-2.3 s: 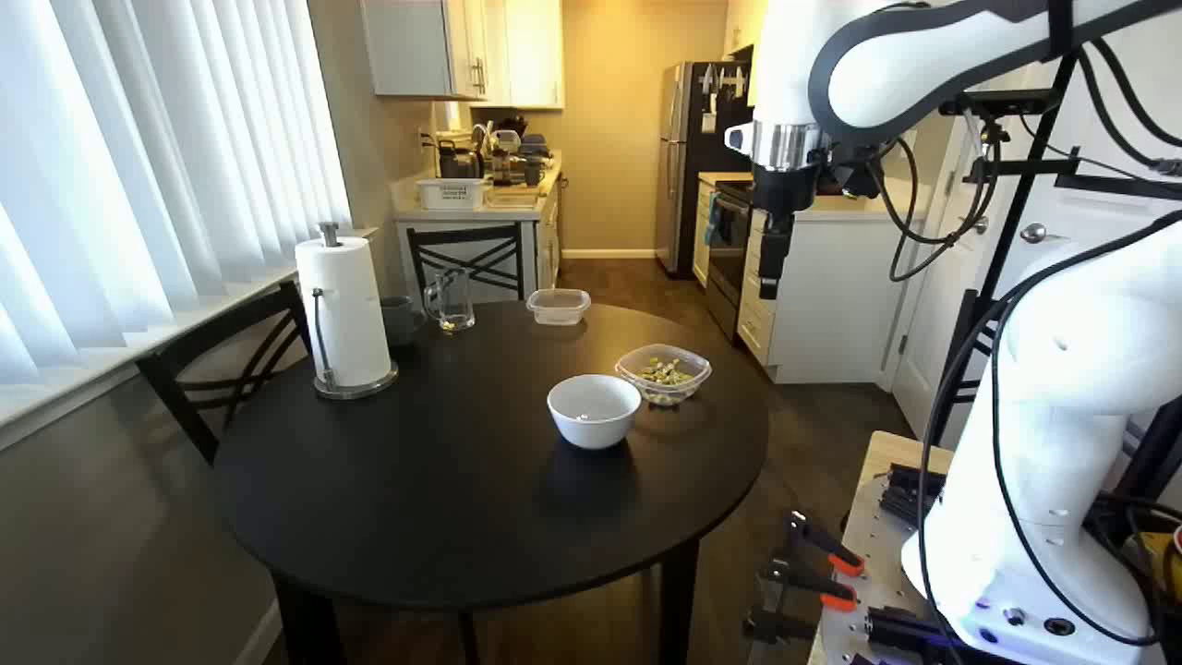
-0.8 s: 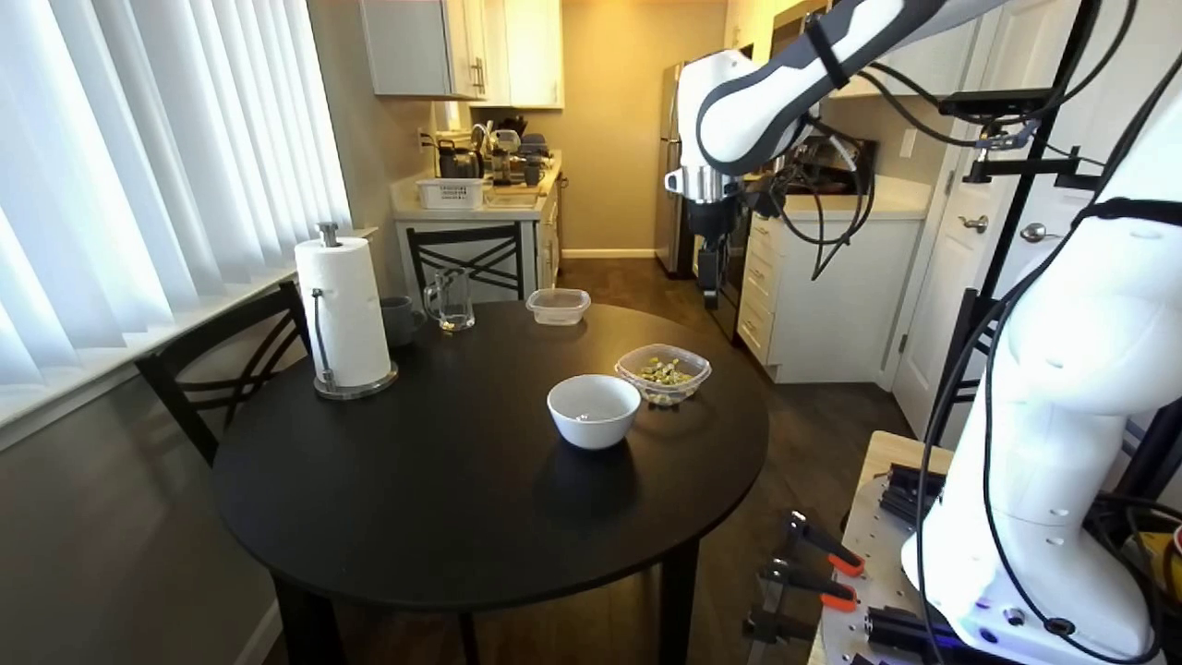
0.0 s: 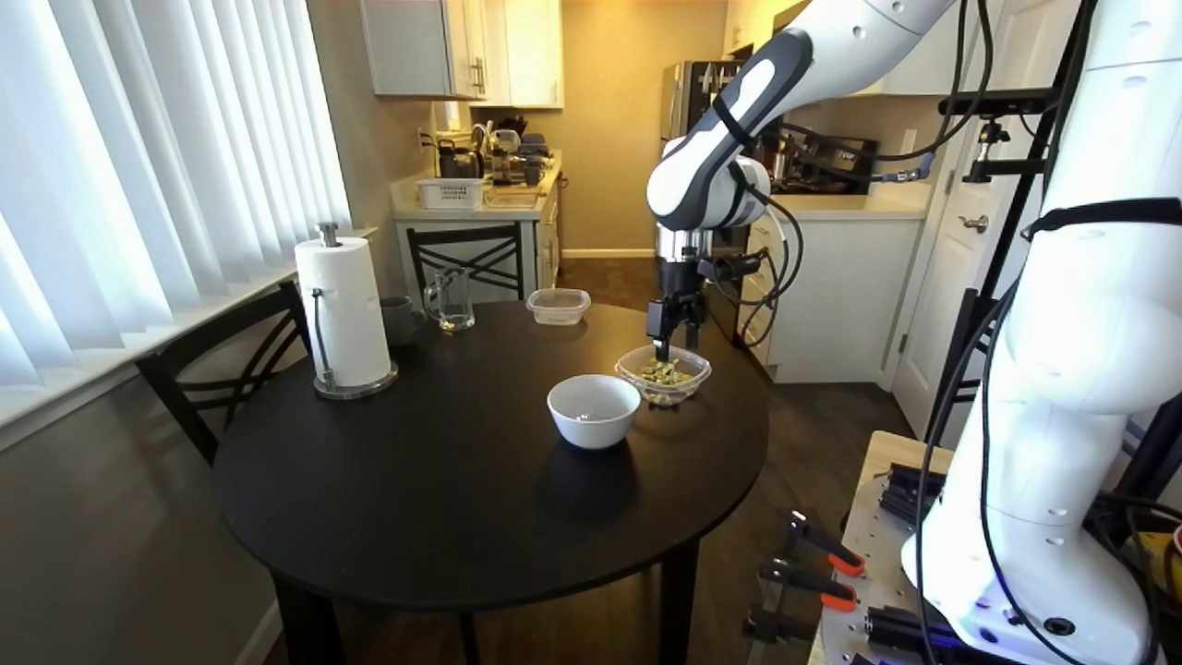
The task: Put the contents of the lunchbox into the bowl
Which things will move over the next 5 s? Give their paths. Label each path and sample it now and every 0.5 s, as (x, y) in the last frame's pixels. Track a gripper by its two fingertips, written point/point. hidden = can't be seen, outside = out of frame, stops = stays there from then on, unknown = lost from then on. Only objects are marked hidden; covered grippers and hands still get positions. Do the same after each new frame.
clear plastic lunchbox: (663, 373) (663, 373) (663, 373) (663, 373) (663, 373) (665, 373) (670, 372) (664, 374) (652, 369) (648, 361) (636, 358)
gripper: (691, 349)/(663, 361) (691, 352)/(661, 363) (658, 351)/(621, 359) (642, 359)/(602, 363) (647, 364)/(607, 367) (640, 376)/(617, 380) (633, 374)/(626, 375) (629, 372)/(623, 373) (614, 356)/(607, 357) (617, 339)/(610, 341) (598, 338)/(591, 338)

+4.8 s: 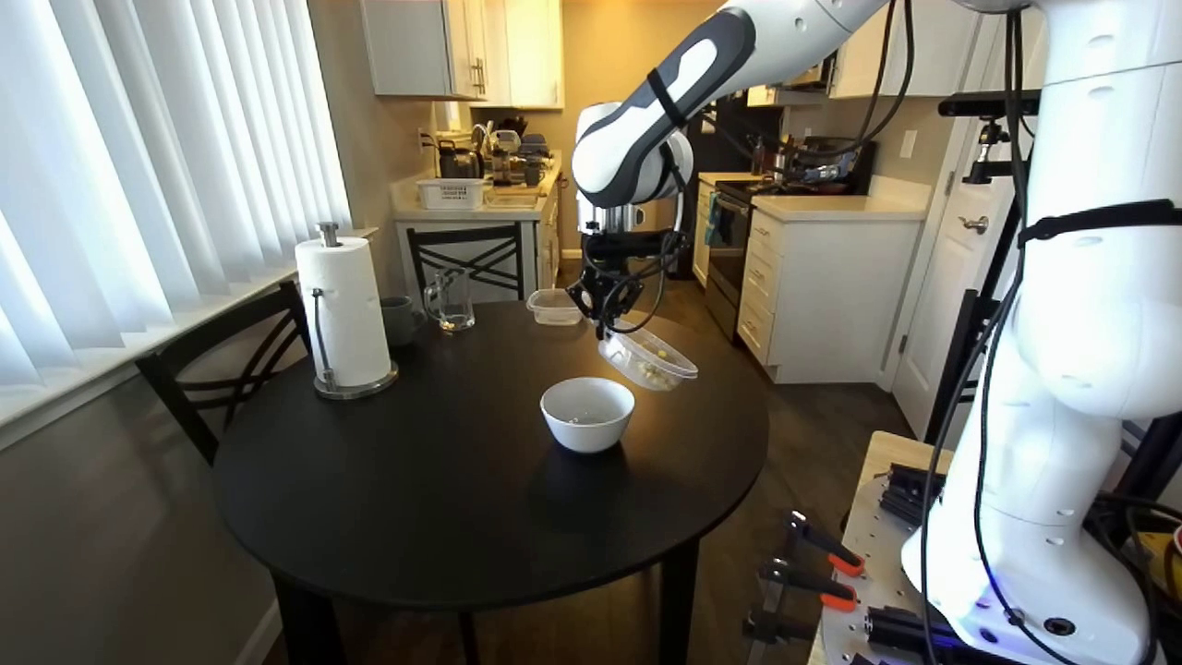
clear plastic lunchbox: (646, 357) (622, 360) (611, 358) (599, 354) (598, 347) (601, 338) (602, 334) (600, 331) (600, 324) (595, 318) (591, 321)
yellow-green food pieces: (652, 366) (629, 371) (619, 371) (604, 369) (596, 364) (592, 358) (590, 358) (590, 371) (592, 395) (589, 411) (589, 414)
gripper: (609, 337)/(602, 338) (589, 336)/(582, 335) (581, 334)/(577, 333) (568, 331)/(563, 330) (570, 323)/(566, 322) (578, 308)/(576, 306) (579, 306)/(576, 304) (583, 297)/(581, 293) (587, 286)/(586, 282) (578, 281)/(577, 277) (578, 280)/(577, 276)

